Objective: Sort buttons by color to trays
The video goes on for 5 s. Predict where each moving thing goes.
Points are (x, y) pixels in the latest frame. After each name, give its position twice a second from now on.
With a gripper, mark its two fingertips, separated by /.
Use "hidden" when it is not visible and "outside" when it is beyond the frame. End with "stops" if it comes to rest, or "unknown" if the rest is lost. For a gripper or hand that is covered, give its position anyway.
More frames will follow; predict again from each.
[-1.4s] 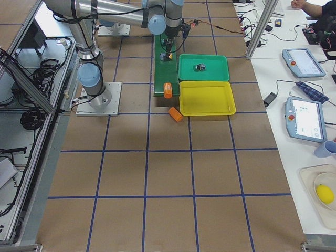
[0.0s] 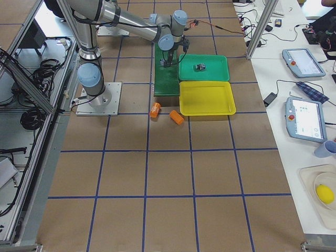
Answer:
yellow push button: (166, 62) (176, 66) (187, 71) (197, 75) (204, 90) (206, 95) stops
green push button: hidden hidden hidden (168, 54) hidden hidden hidden (169, 61) (169, 63) stops
robot's right gripper: (169, 56)/(168, 65) (168, 60)/(167, 66) (173, 62)/(173, 65) (196, 69)/(196, 73) (206, 82)/(206, 86) (203, 68)/(202, 79) (181, 44)/(180, 55) (173, 48)/(173, 58) (171, 51)/(171, 61) (171, 56)/(171, 66) (170, 60)/(171, 69)

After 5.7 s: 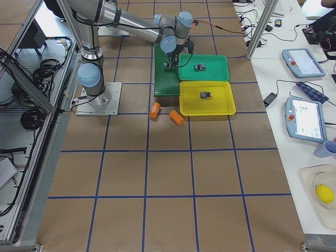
green push button: (170, 65) (186, 63) (191, 69) (194, 75) stops
yellow push button: (170, 54) (170, 54) (170, 56) (171, 58) (171, 59) (171, 61) (171, 63) (171, 65) (173, 65) (177, 62) (192, 66)
robot's right gripper: (172, 63)/(172, 67) (187, 60)/(187, 64) (195, 65)/(196, 69) (193, 54)/(194, 64) (176, 44)/(177, 53) (170, 49)/(170, 59) (169, 52)/(169, 62) (170, 59)/(171, 68) (170, 65)/(170, 72) (173, 63)/(173, 67) (193, 64)/(193, 69)

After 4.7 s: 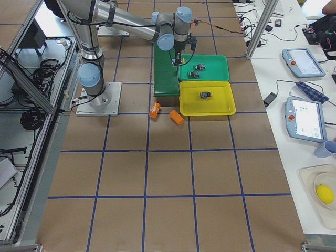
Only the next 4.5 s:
yellow push button: (178, 61) (201, 69) (204, 76) (205, 83) (205, 89) stops
robot's right gripper: (179, 61)/(179, 66) (201, 70)/(201, 75) (206, 80)/(206, 85) (207, 76)/(206, 87) (199, 58)/(199, 68) (180, 38)/(179, 49) (172, 38)/(171, 49) stops

